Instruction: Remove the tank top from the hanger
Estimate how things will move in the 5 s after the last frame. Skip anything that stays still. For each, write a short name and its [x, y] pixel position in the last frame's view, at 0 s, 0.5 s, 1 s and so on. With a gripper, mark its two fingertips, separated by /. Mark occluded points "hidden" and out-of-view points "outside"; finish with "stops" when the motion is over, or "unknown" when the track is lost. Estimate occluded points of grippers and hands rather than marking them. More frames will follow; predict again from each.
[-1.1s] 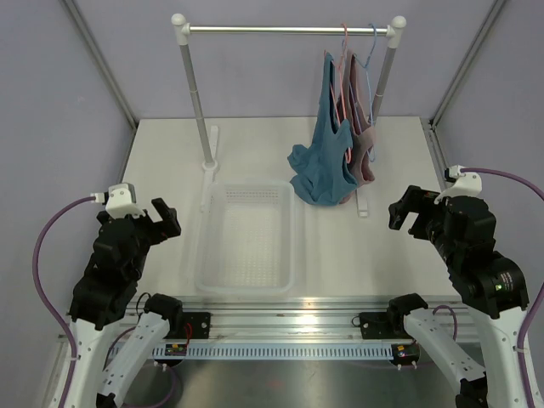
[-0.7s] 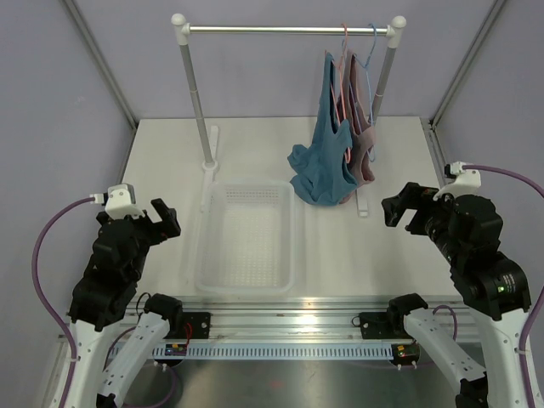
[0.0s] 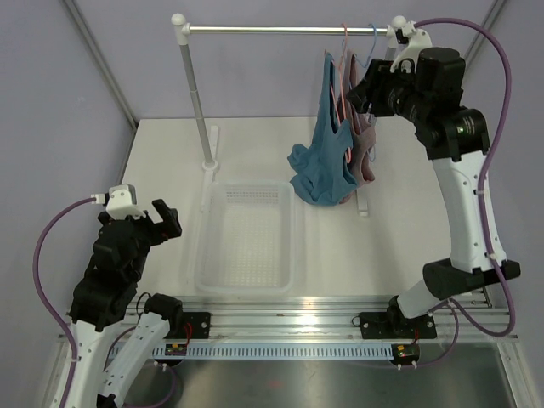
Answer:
blue tank top: [325, 153] [326, 152] [329, 148] [340, 153] [363, 189] [375, 216] [372, 223] [363, 223] [354, 237] [346, 266] [345, 272]
pink wire hanger: [341, 95] [342, 94] [347, 90] [368, 104] [392, 150] [401, 180] [398, 192] [399, 192] [404, 170] [398, 126] [380, 133]
robot's left gripper: [141, 217]/[175, 210] [144, 216]/[178, 209] [149, 215]/[182, 209] [169, 177]/[202, 177] [283, 128]/[315, 150] [340, 125]/[367, 149] [356, 130]/[359, 132] [322, 99]/[322, 99] [349, 176]/[349, 177] [346, 212]/[353, 220] [309, 194]/[338, 213]
robot's right gripper: [349, 96]/[367, 95] [340, 94]/[343, 94] [344, 91]/[344, 91] [357, 94]/[357, 94] [398, 150]/[398, 150] [396, 184]/[396, 184] [393, 193]/[393, 193] [401, 223]/[401, 223] [390, 182]/[390, 182] [392, 148]/[392, 148] [378, 137]/[378, 137]

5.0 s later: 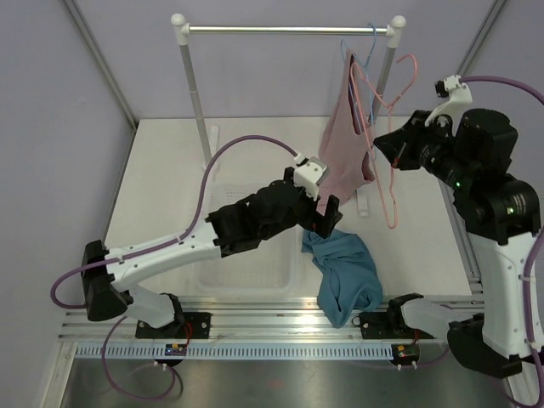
blue tank top: [345, 272] [345, 272] [345, 272] [345, 272] [344, 272] [345, 269] [363, 244] [273, 184] [245, 198] [253, 235] [253, 235]
pink wire hanger: [382, 136] [359, 86] [350, 91] [347, 88] stops
robot's left gripper: [312, 195]/[340, 214] [266, 192]/[299, 207] [263, 200]/[295, 216] [300, 213]/[329, 234] [344, 249]/[365, 274] [354, 274]/[355, 274] [357, 225]/[357, 225] [264, 163]/[265, 164] [241, 178]/[242, 178] [198, 186]/[233, 187] [126, 197]/[162, 186]
robot's right gripper: [379, 140]/[379, 140] [354, 88]/[354, 88] [340, 88]/[345, 89] [355, 81]/[391, 82] [404, 173]/[441, 168] [402, 190]/[438, 184] [404, 188]/[441, 184] [407, 186]/[445, 184] [397, 188]/[434, 186] [395, 189]/[433, 191] [403, 203]/[442, 207]

